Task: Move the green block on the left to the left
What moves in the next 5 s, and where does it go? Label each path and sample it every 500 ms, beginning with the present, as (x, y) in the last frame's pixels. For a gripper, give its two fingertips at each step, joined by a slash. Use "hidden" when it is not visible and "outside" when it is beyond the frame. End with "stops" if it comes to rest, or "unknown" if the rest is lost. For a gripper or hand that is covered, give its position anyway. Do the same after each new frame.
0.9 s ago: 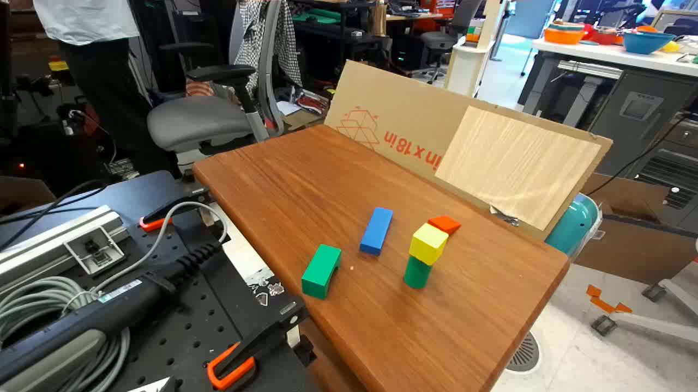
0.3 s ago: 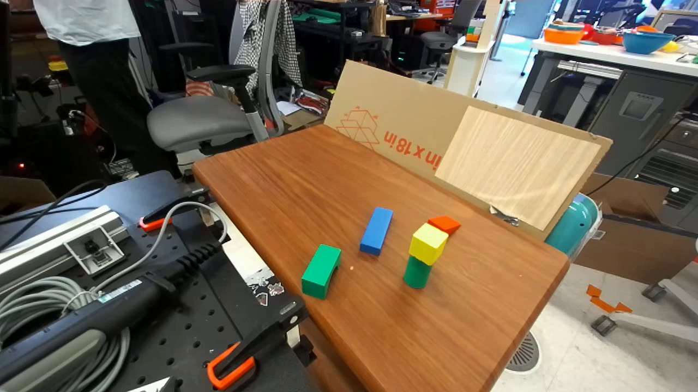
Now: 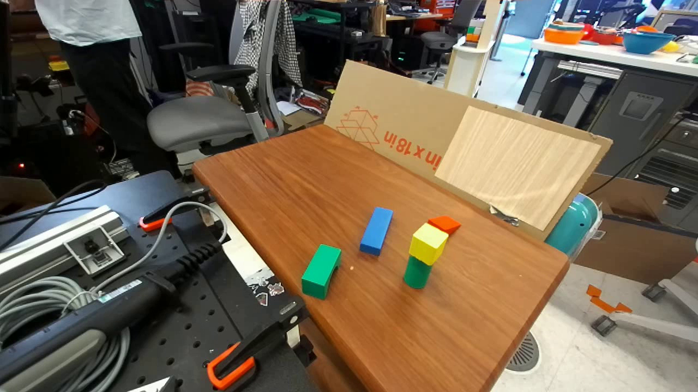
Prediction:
gripper: outside outside outside outside outside (265, 39)/(222, 38) (267, 151)/(223, 135) (279, 251)/(232, 220) (304, 287)/(247, 258) (334, 308)/(274, 279) (349, 306)/(291, 281)

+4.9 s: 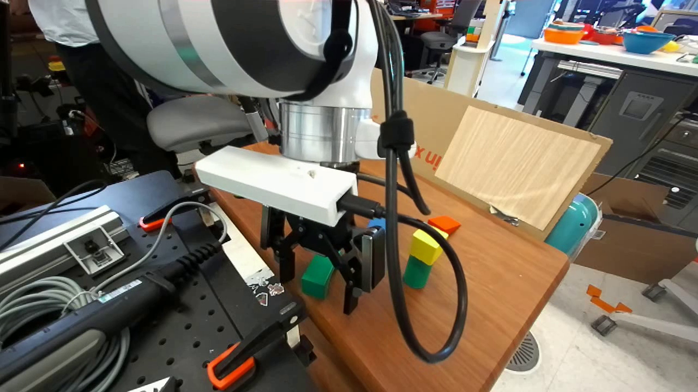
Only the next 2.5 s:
green rectangular block: (321, 271) (316, 268) (301, 237) (308, 207) (312, 200) (315, 198)
gripper: (347, 309)/(289, 282) (332, 294)/(294, 277) (308, 254)/(289, 245) (317, 220)/(299, 214) (323, 219)/(307, 213) (324, 208)/(299, 197)

